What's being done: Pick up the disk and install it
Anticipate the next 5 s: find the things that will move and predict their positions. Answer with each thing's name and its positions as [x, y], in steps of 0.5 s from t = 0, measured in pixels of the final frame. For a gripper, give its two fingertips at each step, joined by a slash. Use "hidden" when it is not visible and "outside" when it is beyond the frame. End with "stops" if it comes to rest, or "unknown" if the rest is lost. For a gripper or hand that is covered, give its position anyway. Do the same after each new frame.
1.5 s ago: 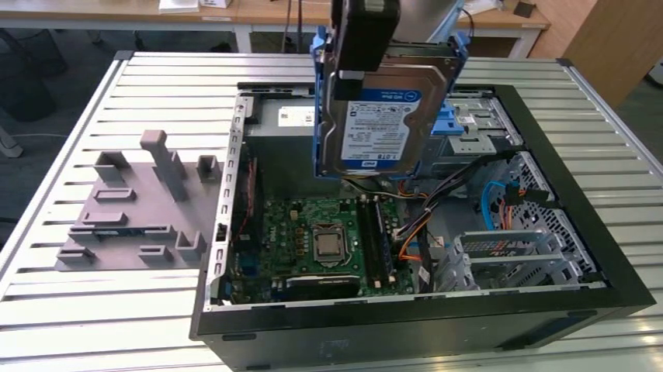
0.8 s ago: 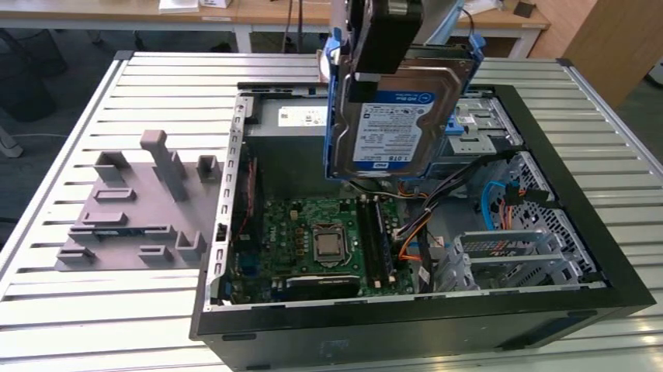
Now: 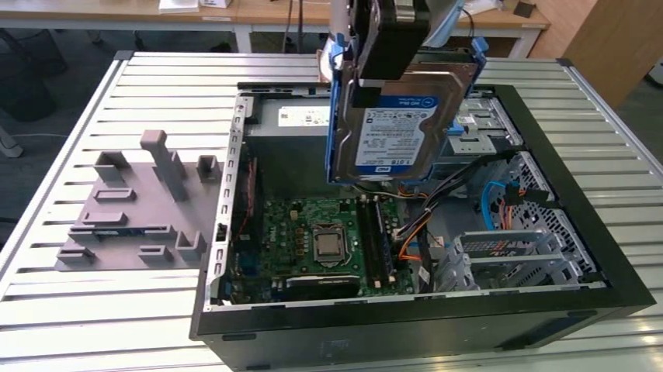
hard disk in blue caddy: [397, 115] [401, 124] [405, 132] [410, 141] [424, 146] [436, 152] [448, 156] [452, 164] [457, 171] [465, 174] [473, 176]
gripper: [358, 85]/[362, 106] [360, 94]/[364, 116] [363, 103]/[367, 126] [370, 110]/[375, 134] [384, 115]/[390, 140] [400, 120]/[406, 144] [408, 124]/[415, 149] [410, 133]/[417, 159] [417, 139]/[425, 166] [426, 142]/[435, 169] [436, 144]/[445, 171]

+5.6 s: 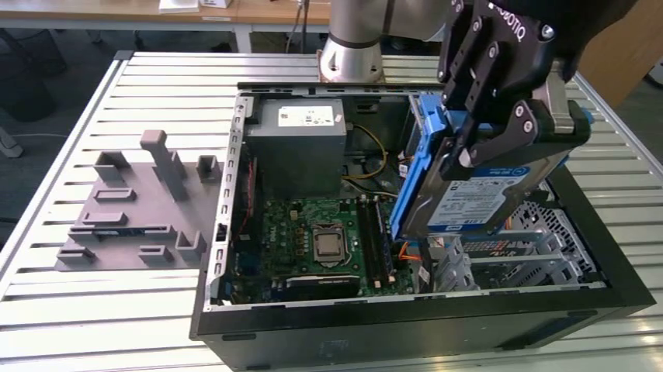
hard disk in blue caddy: [481, 179] [489, 180] [498, 181] [506, 182] [512, 183] [516, 184] [520, 185] [524, 186] [528, 186] [532, 187] [539, 188]
gripper: [444, 147]/[453, 173] [456, 148]/[466, 174] [466, 149]/[476, 175] [472, 150]/[483, 176] [477, 151]/[488, 177] [481, 152]/[492, 178] [486, 153]/[498, 179] [490, 154]/[502, 180] [494, 155]/[506, 181] [498, 155]/[510, 182] [505, 156]/[518, 182]

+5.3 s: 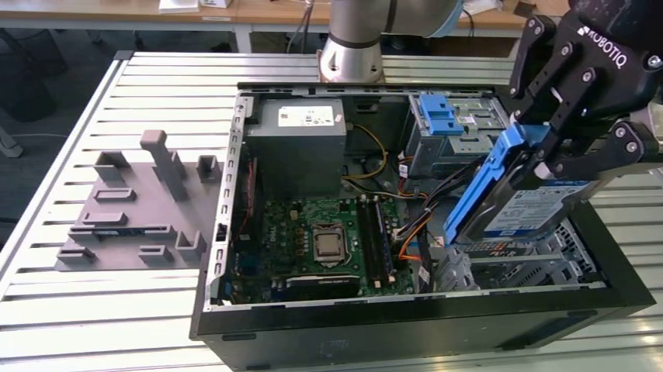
hard disk in blue caddy: [543, 189] [549, 190] [555, 191] [561, 192] [562, 194] [562, 196] [561, 198] [561, 201] stops
gripper: [509, 157]/[521, 183] [513, 158]/[526, 183] [526, 159]/[539, 185] [529, 160]/[542, 186] [531, 161]/[544, 187] [530, 164]/[544, 189] [530, 166]/[543, 192] [530, 167]/[543, 193] stops

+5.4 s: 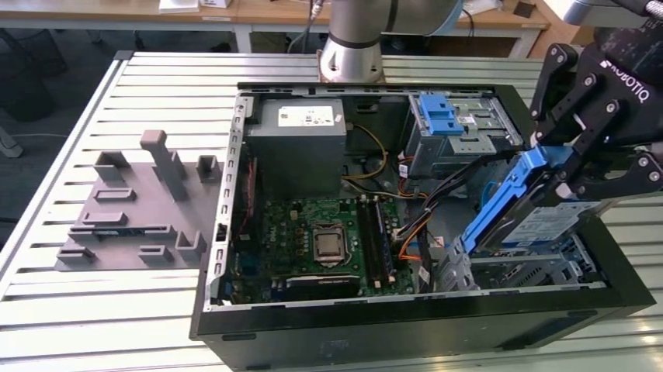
hard disk in blue caddy: [557, 207] [556, 208] [554, 211] [552, 213] [549, 216] [546, 218] [544, 219] [542, 221] [540, 223] [538, 225] [536, 227]
gripper: [529, 173]/[542, 199] [528, 175]/[541, 200] [526, 178]/[539, 204] [524, 180]/[537, 206] [523, 183]/[535, 208] [519, 187]/[531, 212] [518, 190]/[529, 214] [516, 192]/[527, 217] [514, 194]/[525, 219] [512, 196]/[524, 221] [511, 199]/[522, 223]

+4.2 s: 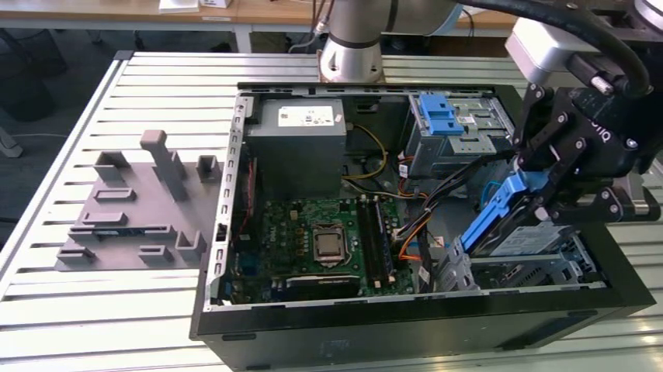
hard disk in blue caddy: [540, 223] [538, 225] [536, 227] [534, 229] [532, 231] [531, 232] [529, 234] [527, 236] [525, 238] [523, 240] [519, 245]
gripper: [513, 195]/[525, 220] [512, 197]/[523, 222] [510, 200]/[521, 224] [508, 202]/[519, 226] [507, 204]/[518, 228] [506, 205]/[516, 230] [504, 208]/[514, 232] [502, 211]/[512, 235] [500, 213]/[510, 237] [499, 214]/[509, 238] [497, 217]/[506, 241]

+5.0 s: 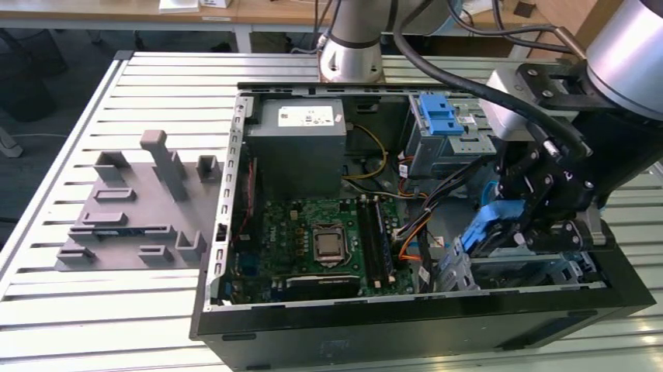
hard disk in blue caddy: [519, 245] [499, 266] stops
gripper: [497, 217]/[506, 241] [495, 215]/[507, 245] [497, 225]/[502, 238] [499, 232]/[499, 232] [497, 234]/[497, 234] [496, 236]/[496, 236] [495, 237]/[495, 238] [493, 239]/[494, 239] [492, 240]/[493, 240] stops

